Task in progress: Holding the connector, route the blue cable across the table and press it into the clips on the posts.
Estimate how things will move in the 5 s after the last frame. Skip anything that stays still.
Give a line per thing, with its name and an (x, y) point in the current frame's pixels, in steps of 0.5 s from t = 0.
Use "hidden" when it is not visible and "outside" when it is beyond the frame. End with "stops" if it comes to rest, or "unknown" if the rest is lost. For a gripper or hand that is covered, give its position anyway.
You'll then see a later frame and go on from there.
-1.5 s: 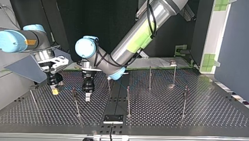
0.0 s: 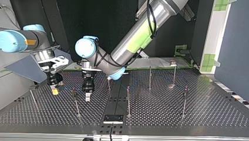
robot's left gripper: (88, 98) (88, 98) (88, 98) (90, 100) stops

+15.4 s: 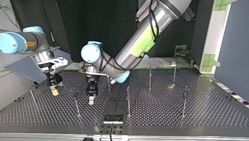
robot's left gripper: (91, 101) (91, 101) (91, 101) (91, 101) (91, 101) (91, 101) (91, 101) (91, 98) (94, 91) stops
robot's right gripper: (59, 90) (59, 90) (59, 90) (59, 90) (59, 90) (59, 90) (59, 90) (59, 90) (59, 90) (68, 86) (69, 86)

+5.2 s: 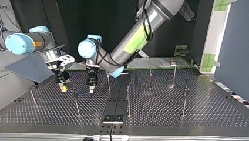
robot's left gripper: (91, 90) (81, 87) (77, 77) (97, 80) (95, 63) (94, 44) (101, 42) (113, 48) (127, 50) (133, 50) (130, 48)
robot's right gripper: (67, 87) (61, 90) (62, 89) (62, 89) (63, 89) (63, 89) (63, 89) (63, 89) (62, 89) (58, 92) (59, 91)

